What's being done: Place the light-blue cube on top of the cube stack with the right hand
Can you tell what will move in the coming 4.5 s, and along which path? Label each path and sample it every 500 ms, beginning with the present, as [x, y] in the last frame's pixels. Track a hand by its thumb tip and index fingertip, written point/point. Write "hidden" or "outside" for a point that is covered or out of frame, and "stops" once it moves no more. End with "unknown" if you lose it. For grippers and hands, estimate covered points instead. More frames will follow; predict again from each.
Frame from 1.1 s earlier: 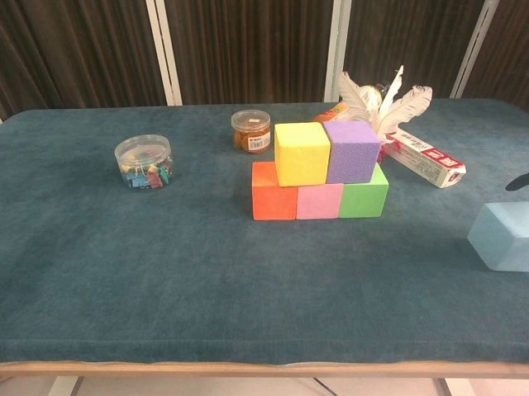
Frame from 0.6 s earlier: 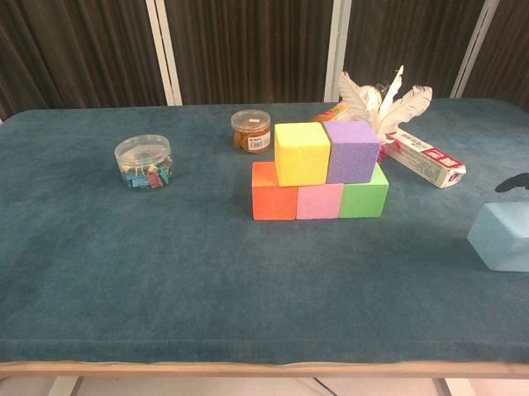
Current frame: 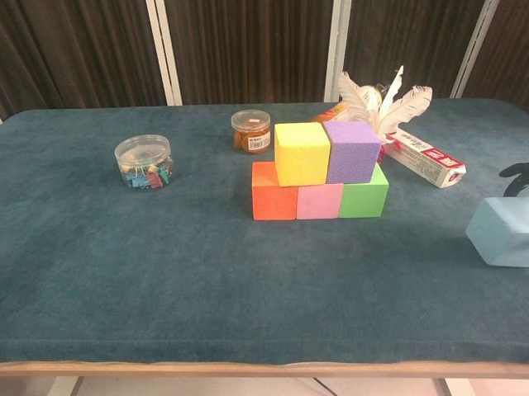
light-blue cube: [506, 231] [487, 130] [399, 64] [337, 82] [345, 88] [344, 97] [339, 104] [339, 108] stops
right robot hand: [527, 236]/[504, 202] [524, 140]/[493, 95] [418, 67]/[397, 33] [350, 86]/[340, 51] [360, 90]/[344, 57] [359, 99]/[342, 67] [355, 106]/[336, 73] [352, 111]/[335, 78] [350, 111]/[327, 67] [462, 105]/[431, 25]

